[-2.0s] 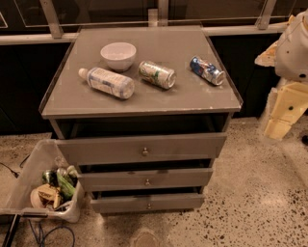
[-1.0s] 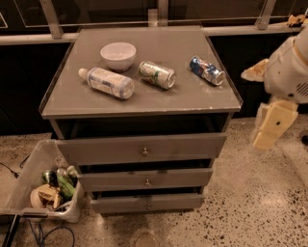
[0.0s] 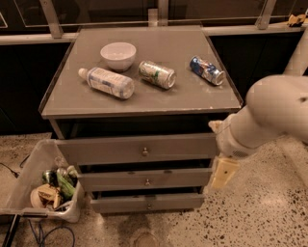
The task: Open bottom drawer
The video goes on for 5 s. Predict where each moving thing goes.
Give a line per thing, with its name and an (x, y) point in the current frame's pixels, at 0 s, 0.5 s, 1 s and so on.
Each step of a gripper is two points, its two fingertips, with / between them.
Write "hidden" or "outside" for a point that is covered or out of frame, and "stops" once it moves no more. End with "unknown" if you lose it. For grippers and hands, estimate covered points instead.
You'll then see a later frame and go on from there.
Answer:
robot gripper with yellow fingers: (209, 123)/(216, 188) (213, 124)/(217, 189) (206, 131)/(210, 194) (200, 148)/(204, 209) (195, 165)/(198, 224) (191, 178)/(193, 235) (190, 183)/(191, 237) (187, 183)/(188, 235) (186, 185)/(186, 235) (186, 190)/(184, 237) (183, 191)/(180, 236)

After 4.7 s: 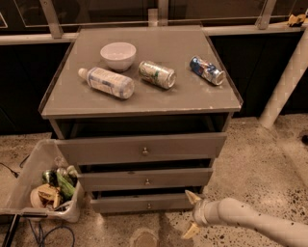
robot gripper with yellow fingers: (186, 191)/(183, 238) (181, 190)/(179, 235) (177, 190)/(175, 233) (180, 189)/(177, 231) (185, 188)/(180, 228) (183, 189)/(177, 227) (180, 189)/(175, 226) (178, 189)/(173, 224) (178, 189)/(172, 219) (176, 190)/(172, 208) (175, 192)/(172, 205)

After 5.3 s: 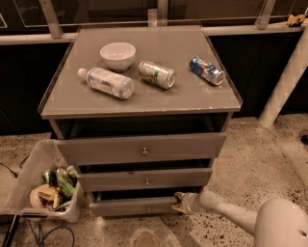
gray wooden drawer: (147, 203) (147, 205) (147, 205) (147, 206) (147, 206) (146, 207) (146, 209) stops
robot gripper with yellow fingers: (175, 194)/(172, 206) (176, 196)/(173, 209) (176, 197)/(173, 210) (176, 198)/(174, 211) (176, 199)/(174, 212) (176, 201)/(173, 214) (177, 204)/(174, 218) (177, 204)/(174, 218) stops

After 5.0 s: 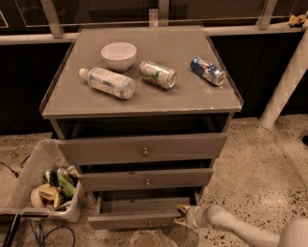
gray wooden drawer: (147, 210) (146, 213) (145, 215) (146, 214) (147, 214) (147, 215) (147, 215) (147, 218) stops
robot gripper with yellow fingers: (177, 206)/(175, 220) (177, 211)/(174, 225) (177, 215)/(174, 230) (177, 215)/(174, 229) (178, 215)/(175, 229) (180, 214)/(175, 238) (183, 213)/(178, 240) (183, 221)/(179, 237) (183, 222)/(180, 237) (183, 222)/(179, 239) (183, 220)/(179, 243)

